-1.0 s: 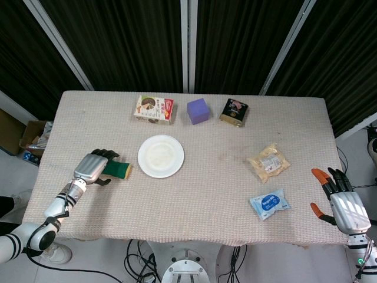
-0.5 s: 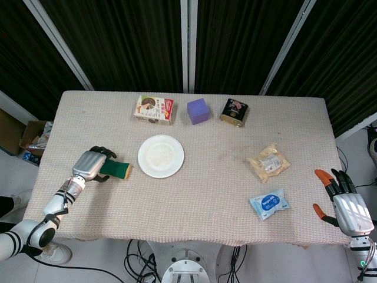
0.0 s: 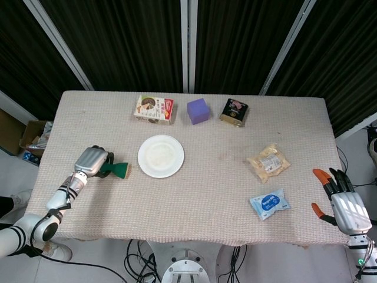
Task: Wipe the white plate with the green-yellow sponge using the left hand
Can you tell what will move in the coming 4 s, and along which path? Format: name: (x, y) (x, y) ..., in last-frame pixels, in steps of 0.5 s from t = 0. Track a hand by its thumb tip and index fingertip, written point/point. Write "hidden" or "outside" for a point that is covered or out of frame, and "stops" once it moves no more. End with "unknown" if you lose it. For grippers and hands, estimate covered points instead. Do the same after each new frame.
green-yellow sponge: (115, 169) (128, 160) (144, 161) (150, 160) (160, 157) (161, 155) (165, 151) (157, 153) (134, 159)
white plate: (161, 156) (161, 156) (161, 156) (164, 156) (169, 155) stops
left robot hand: (109, 171)/(111, 163) (121, 164)/(123, 156) (139, 164)/(141, 157) (145, 164)/(147, 157) (154, 160)/(156, 154) (156, 159)/(158, 152) (159, 155)/(161, 148) (151, 158)/(154, 151) (128, 164)/(131, 154)
right robot hand: (312, 204)/(313, 170) (313, 203)/(314, 170) (315, 203)/(317, 170) (317, 203)/(319, 170) (320, 204)/(323, 170) (321, 203)/(324, 170) (321, 204)/(325, 170) (320, 204)/(323, 170) (317, 204)/(319, 171)

